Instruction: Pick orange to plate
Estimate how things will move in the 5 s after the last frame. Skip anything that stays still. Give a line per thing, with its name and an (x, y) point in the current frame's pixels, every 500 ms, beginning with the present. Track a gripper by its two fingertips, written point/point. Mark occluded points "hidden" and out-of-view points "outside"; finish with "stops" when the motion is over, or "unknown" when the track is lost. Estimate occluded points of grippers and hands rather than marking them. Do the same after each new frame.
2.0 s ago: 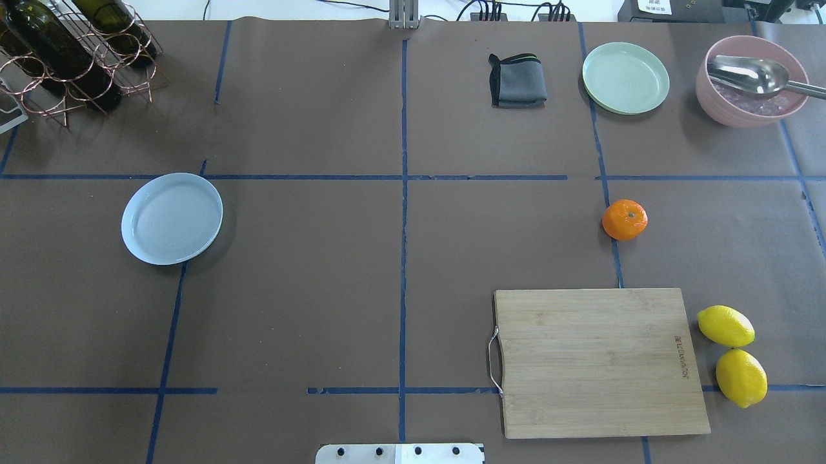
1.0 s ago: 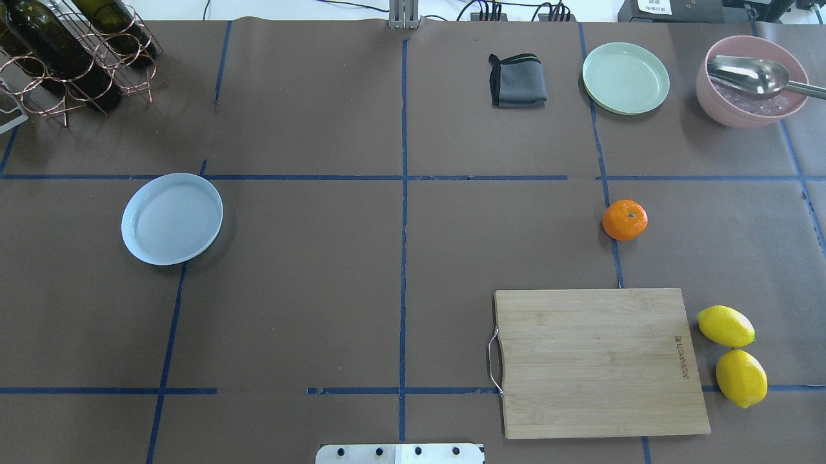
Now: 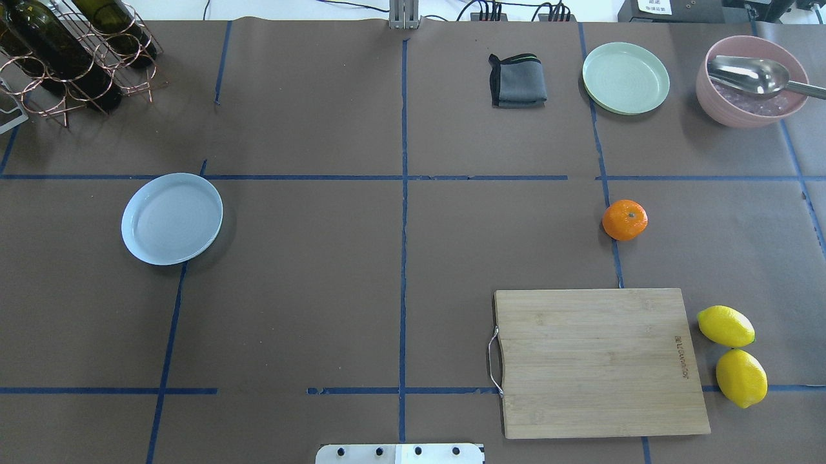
light blue plate: (172, 219) (172, 219) (172, 219) (175, 219) (182, 218) (200, 214) (284, 187) (359, 220) (411, 241) (404, 230) (402, 228)
robot's left gripper: outside (21, 151)/(62, 167) (92, 201)/(132, 205) (112, 215)/(141, 216) (128, 216)/(132, 216) (154, 203)/(155, 203) (240, 182)/(241, 182) (346, 226)/(347, 226) (364, 241)/(365, 241) (355, 224)/(357, 223) (316, 211)/(357, 209)

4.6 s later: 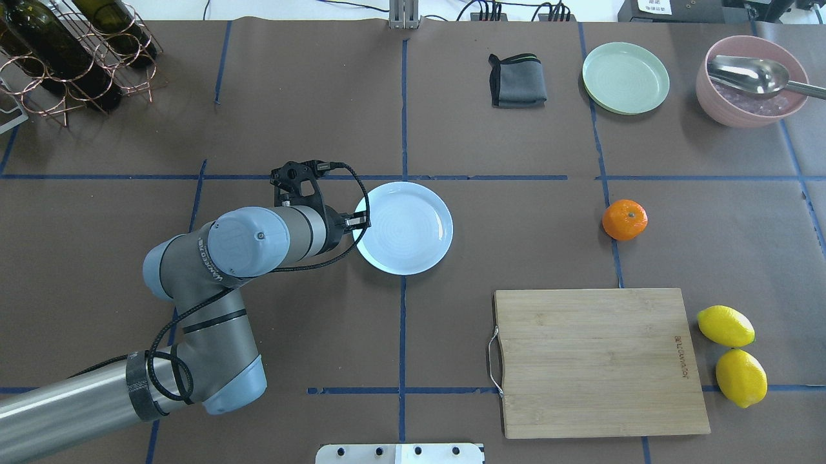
orange: (625, 219) (625, 219) (625, 219) (625, 219) (625, 219) (625, 219) (625, 219) (625, 219) (625, 219) (625, 220) (566, 212)
robot's left gripper: (351, 222)/(357, 221) (306, 207)/(350, 207) (176, 127)/(223, 149) outside/(31, 107) outside outside outside outside outside stops
robot's right gripper: outside outside outside outside (819, 172)/outside (726, 168)/(768, 156) (617, 180)/(662, 172) (601, 197)/(645, 188) (599, 215)/(642, 206) (603, 220)/(638, 212) (561, 205)/(596, 198)

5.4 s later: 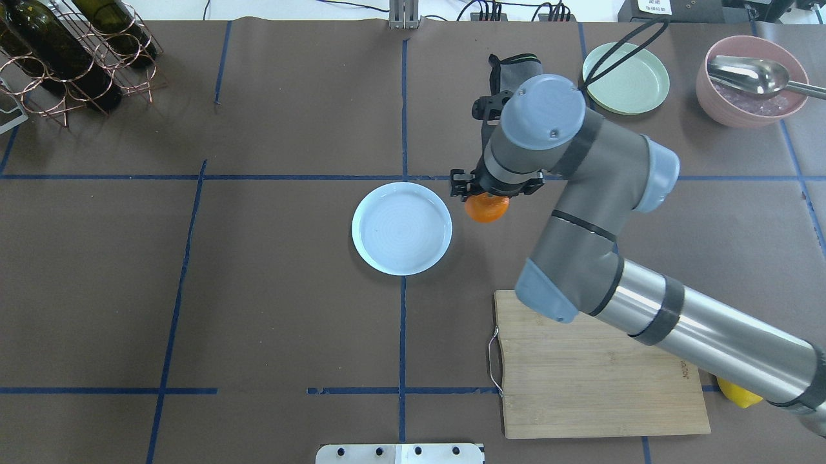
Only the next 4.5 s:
orange: (487, 201) (440, 207) (400, 217) stops
robot's right gripper: (469, 196)/(507, 195) (393, 205)/(430, 208) (385, 210)/(421, 213) (380, 191)/(428, 195) (503, 118)/(554, 117) (691, 83)/(737, 69) outside outside outside outside

